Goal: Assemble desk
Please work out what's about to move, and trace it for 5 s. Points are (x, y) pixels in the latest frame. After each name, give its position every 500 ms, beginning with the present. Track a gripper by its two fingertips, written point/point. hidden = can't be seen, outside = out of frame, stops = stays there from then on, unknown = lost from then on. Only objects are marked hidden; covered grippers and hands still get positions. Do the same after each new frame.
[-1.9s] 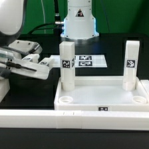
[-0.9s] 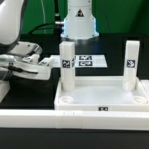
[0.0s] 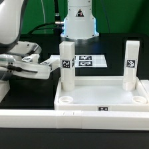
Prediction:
white desk leg: (47, 66) (43, 54) (38, 60) (33, 63) (28, 67) (33, 66) (54, 59) (74, 57) (91, 57) (115, 56) (131, 57)
gripper: (35, 69)/(41, 70) (30, 53)/(37, 53) (26, 57)/(34, 56) (24, 53)/(33, 52) (22, 48)/(33, 48) (29, 45)/(41, 44) (38, 41)/(51, 41) (78, 36)/(92, 34) (79, 36)/(93, 35) (115, 34)/(131, 32) (123, 34)/(138, 32)

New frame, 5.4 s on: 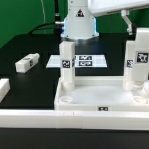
white desk leg: (142, 58) (142, 62) (143, 69) (144, 73) (144, 75) (142, 77) stops
gripper: (137, 33)/outside (137, 37)/outside (139, 45)/outside (139, 50)/outside (140, 53)/outside (137, 53)/outside (132, 54)/outside (126, 46)/outside (126, 40)/outside (122, 42)/outside (122, 44)/outside

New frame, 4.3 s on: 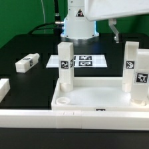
white desk leg: (141, 77) (141, 77) (141, 77) (141, 77) (139, 77) (138, 77) (137, 77) (137, 78) (138, 79) stops
white desk leg: (130, 66) (130, 66) (130, 66) (130, 66) (129, 66) (129, 66) (129, 66) (133, 67) stops
gripper: (124, 41)/outside (119, 42)/outside (128, 48)/outside (125, 57)/outside (130, 60)/outside (132, 60)/(148, 61) (133, 60)/(148, 62) (134, 61)/(146, 65) (135, 60)/(147, 67) (129, 59)/outside (125, 60)/outside

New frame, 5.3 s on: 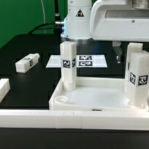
white desk leg: (138, 79) (139, 79) (141, 79) (141, 79) (141, 80) (141, 80) (142, 80) stops
gripper: (126, 63)/outside (127, 65)/outside (136, 64)/outside (134, 64)/outside (135, 63)/outside (137, 63)/(148, 67) (129, 61)/outside (128, 63)/outside (132, 66)/outside (130, 68)/outside (138, 68)/outside

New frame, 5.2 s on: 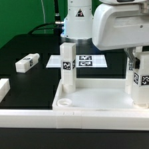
white desk leg: (143, 80) (140, 81) (141, 81) (141, 81) (142, 81) (142, 81) (142, 81) (142, 81) (143, 81) (142, 82) (142, 82)
gripper: (138, 67)/outside (134, 67)/outside (135, 67)/(148, 70) (137, 67)/(147, 71) (132, 65)/outside (127, 66)/outside (128, 68)/outside (130, 70)/outside (138, 69)/outside (136, 69)/outside (137, 68)/outside

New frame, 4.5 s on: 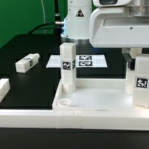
gripper: (136, 69)/outside (137, 68)/outside (137, 68)/(146, 72) (133, 66)/outside (127, 66)/outside (127, 69)/outside (127, 70)/outside (135, 70)/outside (135, 69)/outside (136, 69)/outside (139, 69)/(148, 73)

